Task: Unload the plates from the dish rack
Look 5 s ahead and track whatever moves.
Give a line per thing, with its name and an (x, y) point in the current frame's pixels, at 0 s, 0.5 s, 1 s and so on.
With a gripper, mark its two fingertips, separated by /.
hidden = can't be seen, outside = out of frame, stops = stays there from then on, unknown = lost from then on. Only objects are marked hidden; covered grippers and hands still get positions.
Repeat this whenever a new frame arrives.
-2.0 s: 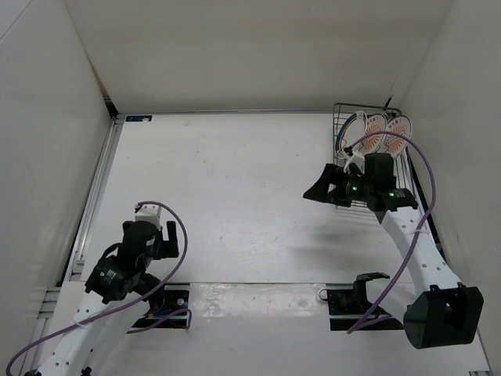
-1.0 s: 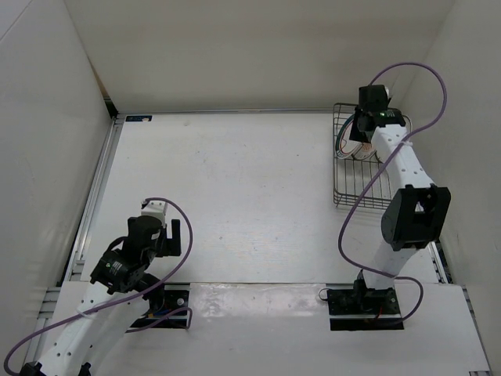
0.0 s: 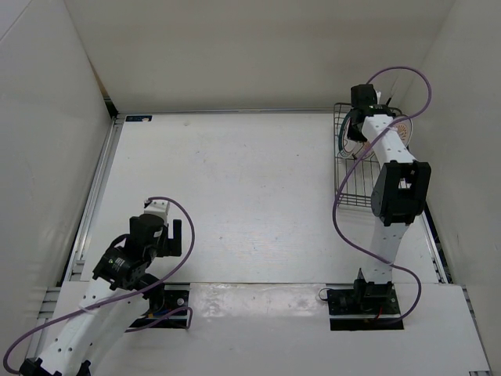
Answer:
green-rimmed white plate: (352, 134) (367, 95) (271, 191) (220, 226) (189, 233) stops
robot's left gripper: (150, 238)/(178, 240) (150, 239)/(178, 242) (149, 241)/(177, 243) (139, 243)/(167, 241) (139, 245)/(168, 243) (140, 246)/(168, 246) (150, 245)/(176, 247) (146, 243)/(174, 244) stops
robot's right gripper: (361, 141)/(361, 141) (382, 116)/(382, 116) (274, 193)/(274, 193) (239, 228)/(239, 228) (207, 237)/(214, 237) (244, 207)/(255, 204) (348, 112)/(360, 116) (370, 123)/(384, 130) (379, 129)/(388, 134) (378, 135)/(380, 136) (381, 133)/(382, 133)

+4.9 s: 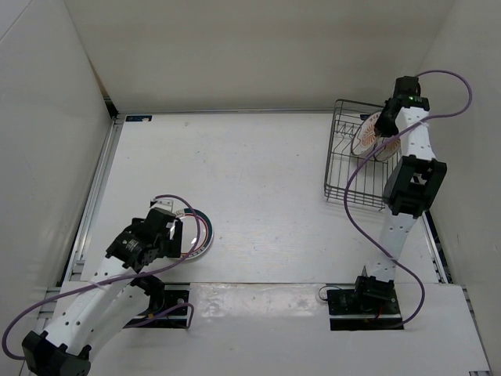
orange sunburst plate: (367, 134) (366, 116) (285, 221) (273, 242) (266, 244) stops
robot's right gripper: (379, 134)/(380, 135) (371, 120)/(372, 120) (298, 223)/(298, 223) (286, 245)/(286, 245) (276, 242)/(280, 244) (275, 238)/(287, 239) (283, 227)/(301, 224) (311, 193)/(335, 190) (353, 142)/(374, 154) (390, 111)/(405, 125) (400, 118)/(414, 130)

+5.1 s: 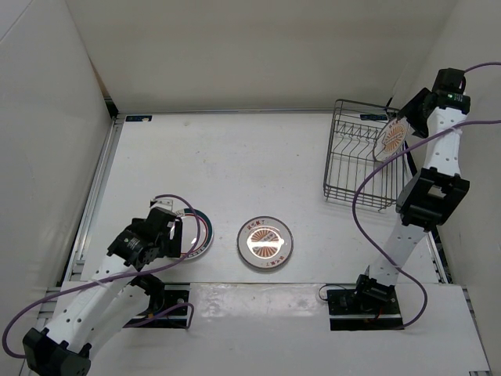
orange sunburst plate: (391, 139) (391, 139) (391, 137) (391, 135) (391, 135) (391, 135) (391, 135) (392, 133) (394, 130) (348, 138) (289, 223)
wire dish rack: (366, 154) (366, 153) (365, 151) (365, 149) (365, 149) (365, 149) (365, 149) (361, 142) (356, 147) stops
robot's right gripper: (401, 121)/(414, 133) (401, 139)/(409, 146) (402, 144)/(402, 144) (399, 142)/(399, 142) (402, 126)/(412, 133) (390, 140)/(405, 150) (397, 139)/(404, 143) (401, 139)/(401, 139) (407, 136)/(407, 136) (362, 145)/(362, 145) (306, 227)/(306, 227)

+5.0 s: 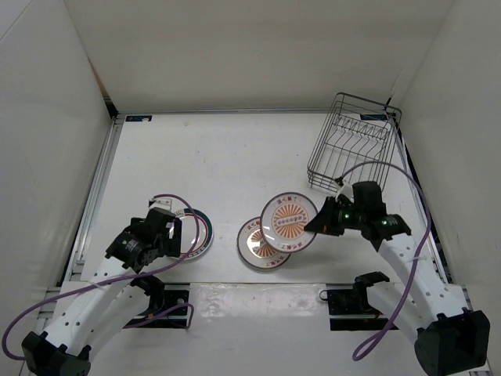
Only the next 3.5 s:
orange sunburst plate: (289, 222) (276, 240) (270, 244) (265, 242) stops
robot's left gripper: (144, 244)/(172, 246) (144, 245)/(172, 247) (144, 246)/(172, 247) (144, 246)/(172, 247) (150, 242)/(178, 245) (165, 225)/(190, 232) (159, 220)/(186, 224) (162, 215)/(188, 221)
robot's right gripper: (305, 227)/(305, 227) (293, 243)/(293, 243) (283, 244)/(292, 246) (293, 236)/(311, 236) (303, 235)/(325, 230) (310, 237)/(333, 230) (314, 228)/(338, 223) (322, 225)/(348, 222)

